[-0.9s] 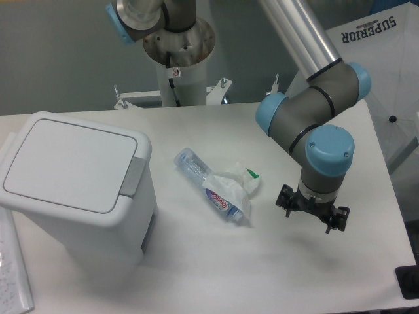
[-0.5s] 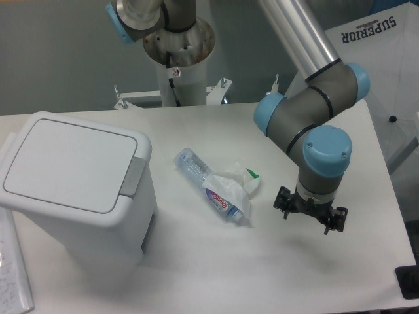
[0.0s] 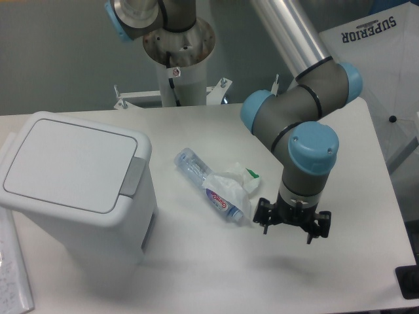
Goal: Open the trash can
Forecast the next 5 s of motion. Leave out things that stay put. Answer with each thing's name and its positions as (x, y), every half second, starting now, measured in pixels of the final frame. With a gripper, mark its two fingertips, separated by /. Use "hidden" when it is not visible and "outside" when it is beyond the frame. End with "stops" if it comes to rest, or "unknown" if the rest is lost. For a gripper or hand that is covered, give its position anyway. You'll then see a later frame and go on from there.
gripper: (309, 239)/(269, 230) (277, 255)/(234, 250) (236, 256)/(188, 251) (186, 215)/(135, 204) (178, 191)/(130, 177) (181, 194)/(135, 181) (181, 193)/(135, 180) (219, 186)/(168, 174) (297, 195)/(249, 185) (330, 214)/(287, 202) (343, 207)/(305, 193)

